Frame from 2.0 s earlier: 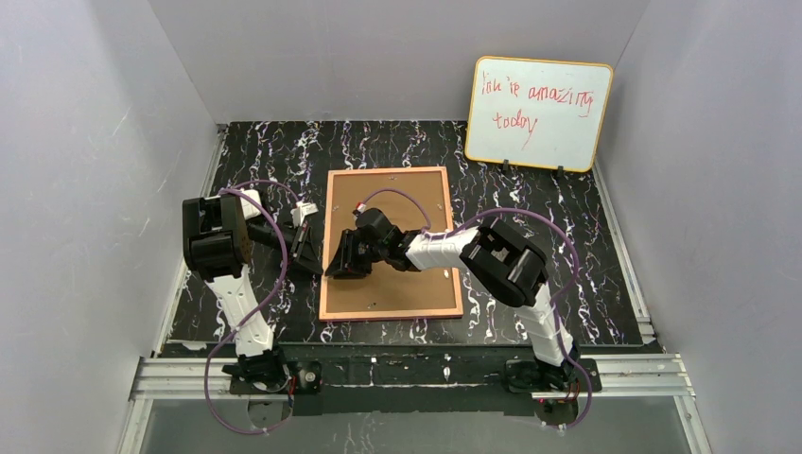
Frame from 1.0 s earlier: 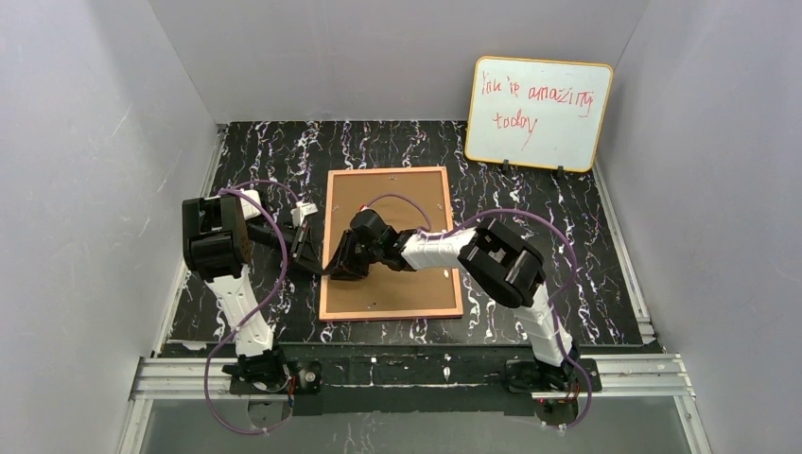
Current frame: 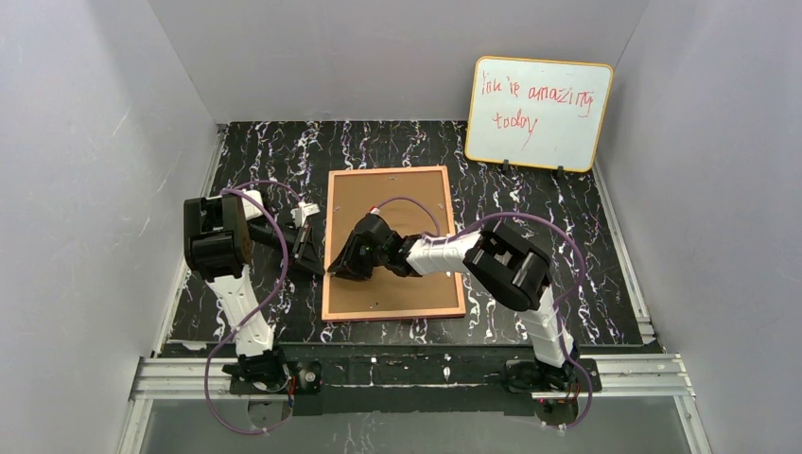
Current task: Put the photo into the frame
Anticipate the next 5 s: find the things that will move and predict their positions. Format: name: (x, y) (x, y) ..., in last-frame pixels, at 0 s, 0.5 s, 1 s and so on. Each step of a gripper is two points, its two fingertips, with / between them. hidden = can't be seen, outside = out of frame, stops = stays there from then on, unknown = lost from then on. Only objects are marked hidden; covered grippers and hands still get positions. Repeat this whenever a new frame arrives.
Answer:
left gripper: (325, 272)/(320, 271) (325, 272)/(320, 271) (325, 272)/(320, 271) (325, 272)/(320, 271) (322, 258)/(317, 257) (327, 239)/(323, 241) (332, 235)/(328, 238) (336, 238)/(332, 241) (336, 245)/(331, 248) (328, 266)/(323, 268) (333, 276)/(328, 280)
right gripper: (328, 272)/(336, 277) (331, 275)/(338, 280) (327, 273)/(335, 278) (326, 273)/(333, 278) (339, 239)/(350, 246) (341, 210)/(350, 217) (337, 204)/(345, 212) (333, 209)/(341, 217) (337, 205)/(356, 219) (443, 176)/(466, 195) (430, 184)/(455, 201)

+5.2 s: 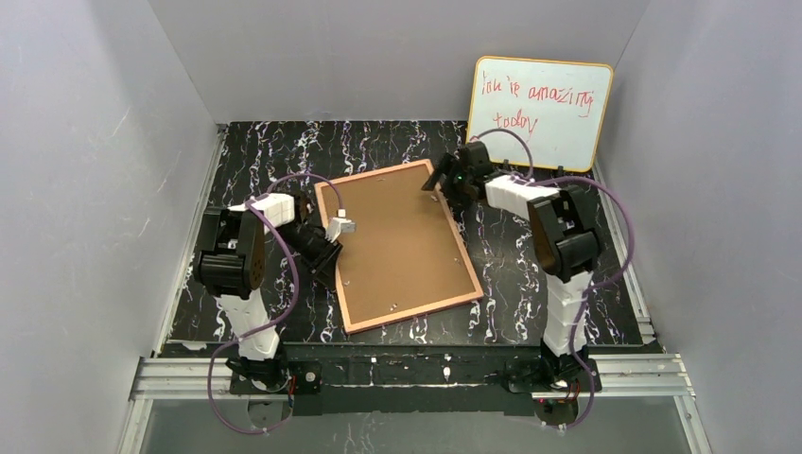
wooden picture frame: (393, 240) (381, 236) (372, 235) (373, 236) (380, 244) (406, 255) stops
left gripper: (336, 280)/(330, 283) (332, 266)/(326, 267) (325, 244)/(318, 241) (286, 213)/(278, 214) (294, 237)/(286, 239) (318, 273)/(313, 275) (319, 264)/(314, 265) stops
right gripper: (422, 188)/(449, 204) (422, 179)/(448, 194) (434, 179)/(458, 194) (445, 245)/(473, 264) (442, 234)/(469, 256) (458, 205)/(485, 224) (425, 203)/(447, 218) (376, 235)/(393, 244) (339, 256)/(352, 262) (327, 263)/(337, 267) (326, 263)/(335, 267)

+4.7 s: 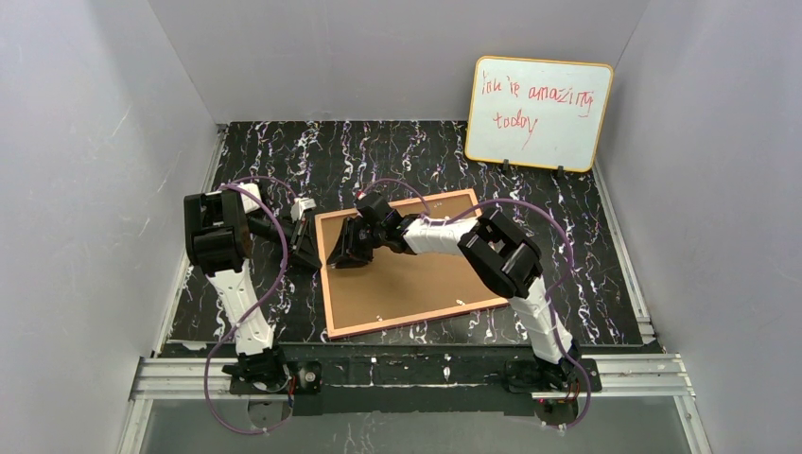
wooden picture frame: (407, 257) (407, 257) (407, 257) (408, 257) (409, 257) (409, 257) (409, 257) (405, 254) (395, 246) (386, 238) (377, 236)
left gripper: (322, 266)/(317, 267) (322, 266)/(317, 267) (322, 266)/(317, 267) (322, 266)/(317, 267) (322, 266)/(317, 267) (322, 266)/(317, 267) (321, 265)/(316, 266) (317, 268)/(310, 269) (318, 283)/(311, 285) (320, 297)/(313, 300) (312, 271)/(305, 273)
right gripper: (327, 263)/(336, 267) (325, 263)/(334, 266) (322, 261)/(332, 266) (324, 258)/(332, 264) (324, 245)/(333, 249) (324, 242)/(333, 245) (323, 244)/(337, 247) (343, 222)/(363, 227) (368, 194)/(387, 203) (392, 167)/(411, 178) (407, 157)/(427, 170)

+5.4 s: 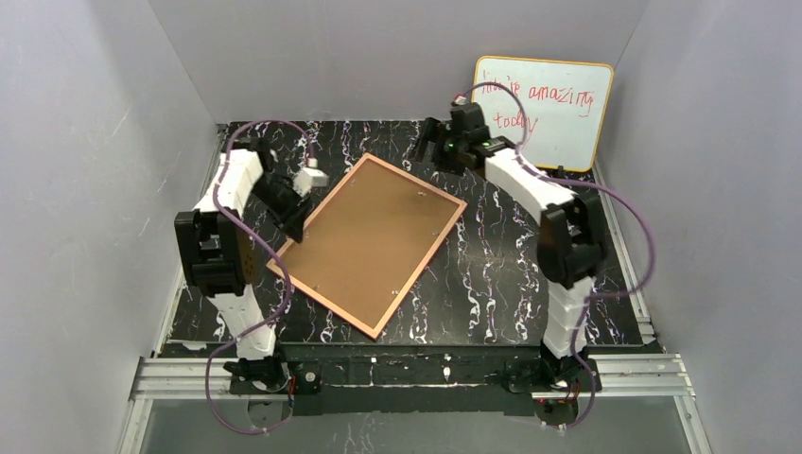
wooden picture frame: (370, 236) (373, 237) (383, 237) (392, 234) stops
left gripper: (302, 240)/(296, 241) (280, 240)/(273, 240) (295, 270)/(289, 270) (308, 285)/(303, 285) (312, 276)/(306, 276) (318, 270)/(313, 272) (320, 270)/(315, 271) (321, 272)/(316, 274) stops
right gripper: (415, 155)/(437, 168) (427, 216)/(454, 233) (430, 226)/(456, 244) (438, 201)/(464, 218) (404, 212)/(426, 224) (353, 240)/(372, 246) (330, 248)/(348, 252) (324, 252)/(339, 256) stops

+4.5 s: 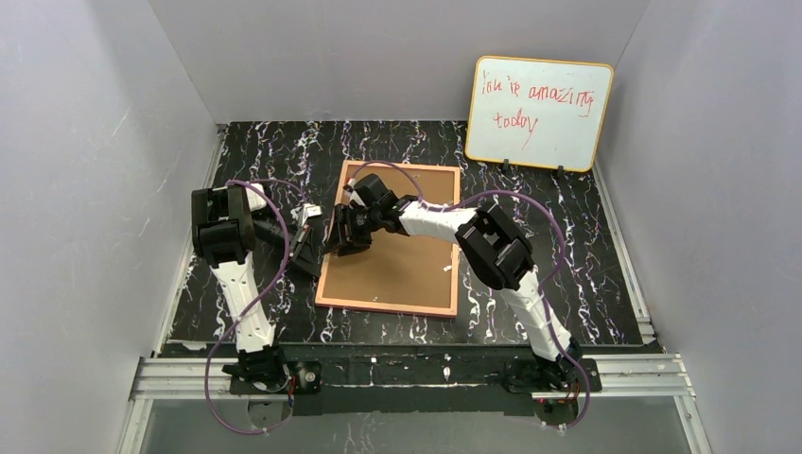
wooden picture frame: (395, 233) (395, 233) (395, 233) (394, 233) (393, 233) (393, 233) (394, 233) (401, 230) (401, 229) (406, 231) (416, 235)
left gripper: (320, 276)/(315, 277) (320, 277)/(315, 278) (320, 277)/(315, 278) (320, 278)/(315, 279) (320, 278)/(315, 280) (319, 280)/(314, 281) (318, 290)/(313, 290) (331, 298)/(325, 298) (339, 244)/(333, 246) (346, 211)/(341, 213) (354, 221)/(349, 223)
right gripper: (323, 252)/(337, 255) (323, 252)/(336, 254) (322, 252)/(335, 253) (321, 253)/(334, 254) (321, 252)/(333, 255) (339, 239)/(352, 246) (427, 187)/(451, 202) (439, 206)/(465, 222) (412, 197)/(435, 209) (384, 187)/(402, 194) (366, 188)/(381, 194)

